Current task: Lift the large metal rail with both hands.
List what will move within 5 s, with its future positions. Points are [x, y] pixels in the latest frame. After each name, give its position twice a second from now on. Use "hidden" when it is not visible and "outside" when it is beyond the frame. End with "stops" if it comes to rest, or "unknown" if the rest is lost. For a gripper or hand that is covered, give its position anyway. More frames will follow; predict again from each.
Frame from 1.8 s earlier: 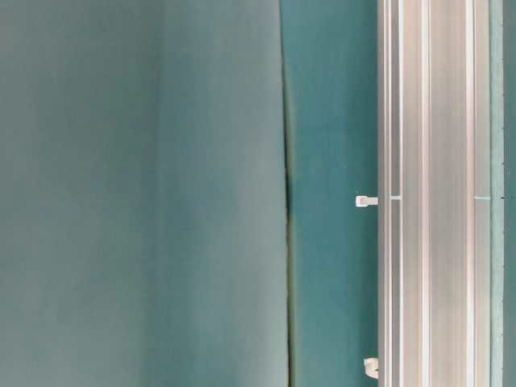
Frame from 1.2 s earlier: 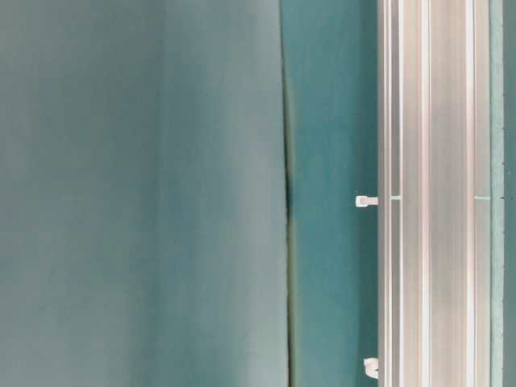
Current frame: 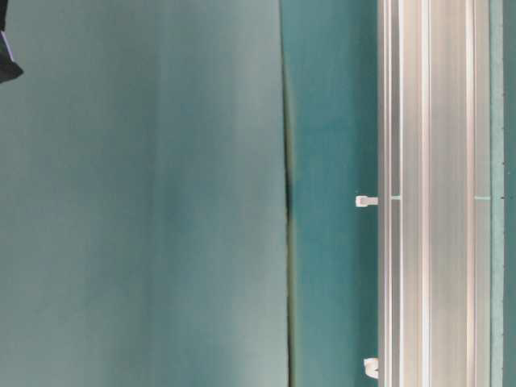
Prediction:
large silver metal rail: [435, 198] [435, 198] [435, 198] [435, 198] [435, 198] [435, 198] [435, 198] [354, 196] [262, 193] [128, 191] hidden

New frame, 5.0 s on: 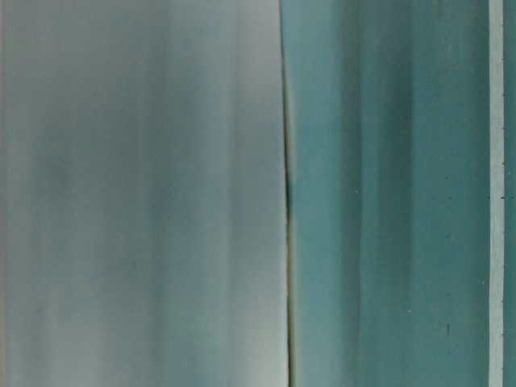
large silver metal rail: hidden hidden hidden hidden hidden [148, 184] [243, 189] [316, 192] [374, 195] [415, 193] [431, 195]

